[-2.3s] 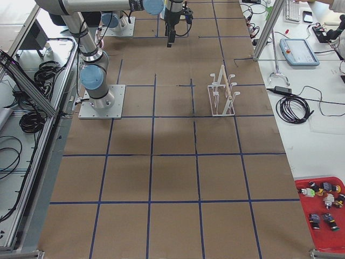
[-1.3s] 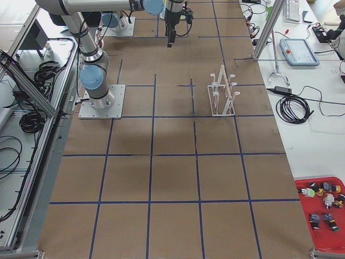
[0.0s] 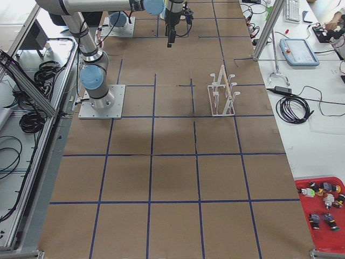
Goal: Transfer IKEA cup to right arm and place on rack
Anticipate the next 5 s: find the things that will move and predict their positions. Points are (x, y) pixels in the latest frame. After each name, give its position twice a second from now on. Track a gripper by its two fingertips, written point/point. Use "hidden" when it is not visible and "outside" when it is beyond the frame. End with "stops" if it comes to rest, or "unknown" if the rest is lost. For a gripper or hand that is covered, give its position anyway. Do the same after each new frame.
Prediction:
robot's left gripper: outside outside outside/(185, 2) (183, 6)/(183, 12) (182, 10)/(182, 16) (182, 11)/(183, 16) (183, 13)/(183, 14) (185, 5)/(185, 5) outside outside outside
robot's right gripper: (167, 37)/(169, 48) (167, 38)/(169, 48) (166, 39)/(168, 49) (166, 39)/(168, 49) (166, 39)/(168, 49) (166, 39)/(168, 49) (166, 39)/(168, 49) (166, 39)/(168, 49) (168, 37)/(170, 48) (178, 31)/(180, 43) (188, 29)/(189, 42)

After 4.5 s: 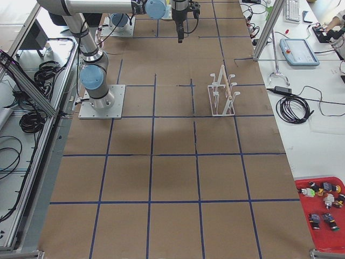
white cup: hidden hidden (209, 4) (205, 10) (201, 16) (200, 18) stops
robot's left gripper: outside outside (208, 6)/(208, 7) (204, 15)/(204, 15) (197, 20)/(196, 20) stops
robot's right gripper: (179, 31)/(181, 43) (189, 29)/(189, 42) (192, 20)/(191, 35) (194, 13)/(189, 29) (195, 17)/(188, 30) (196, 22)/(188, 34) (199, 21)/(191, 33) (201, 19)/(193, 31) (202, 17)/(194, 29) stops

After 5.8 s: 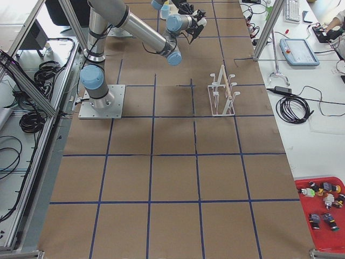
white cup: (200, 19) (200, 20) (200, 20) (200, 20) (203, 21) (206, 22) (213, 27) (222, 34) (231, 43) (238, 52) (241, 62)
robot's left gripper: (195, 21)/(195, 21) (195, 21)/(195, 21) (197, 19)/(196, 20) (200, 14)/(193, 17) (200, 6)/(192, 10) (197, 2)/(191, 5) outside outside outside outside outside
robot's right gripper: (205, 17)/(197, 28) (205, 18)/(199, 27) (205, 18)/(199, 27) (205, 18)/(199, 26) (207, 16)/(202, 25) (210, 17)/(205, 27) (216, 21)/(211, 31) (225, 31)/(224, 42) (234, 37)/(236, 48) (242, 48)/(245, 58) (244, 58)/(247, 67)

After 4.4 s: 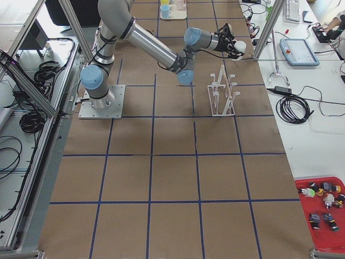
white cup: (238, 50) (241, 60) (238, 65) (236, 70) (234, 75) (232, 80) stops
robot's left gripper: outside outside outside outside/(171, 0) outside/(167, 4) (166, 3)/(165, 9) (166, 7)/(166, 13) (165, 12)/(164, 18) (166, 12)/(166, 17) (167, 13)/(167, 13) (170, 2)/(170, 3)
robot's right gripper: (241, 46)/(244, 55) (244, 56)/(247, 65) (242, 62)/(246, 70) (239, 65)/(242, 74) (238, 67)/(241, 75) (236, 66)/(240, 77) (236, 65)/(240, 77) (239, 53)/(244, 65) (235, 29)/(241, 41) (227, 14)/(231, 29) (221, 7)/(221, 24)

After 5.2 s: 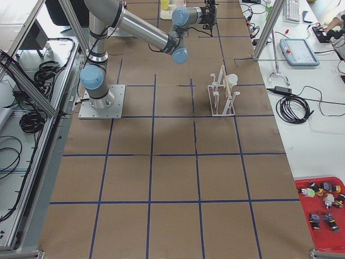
robot's left gripper: outside outside outside outside outside (214, 6)/(214, 7) (208, 20)/(208, 20) stops
robot's right gripper: (218, 7)/(216, 23) (215, 11)/(210, 26) (212, 15)/(206, 29) (215, 14)/(209, 29) (215, 15)/(208, 28) (214, 18)/(207, 30) (213, 16)/(206, 29) (214, 18)/(207, 31) (212, 21)/(205, 34) stops

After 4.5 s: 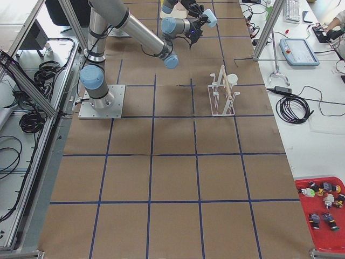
light blue cup: (210, 18) (210, 18) (211, 19) (211, 19) (211, 19) (211, 19) (211, 20) (212, 20) (212, 21) (216, 23) (220, 26)
robot's left gripper: (206, 20)/(206, 20) (206, 20)/(206, 20) (206, 19)/(206, 20) (206, 20)/(206, 20) (206, 20)/(206, 20) (206, 20)/(206, 20) (206, 19)/(206, 19) (207, 17)/(205, 18) (209, 14)/(200, 18) (206, 8)/(199, 11) (207, 1)/(202, 4)
robot's right gripper: (210, 23)/(202, 35) (211, 20)/(203, 32) (215, 16)/(207, 29) (215, 14)/(208, 27) (216, 14)/(208, 27) (216, 15)/(208, 27) (215, 17)/(210, 26) (215, 16)/(210, 25) (216, 16)/(210, 25) (220, 19)/(215, 28) (228, 23)/(224, 34)

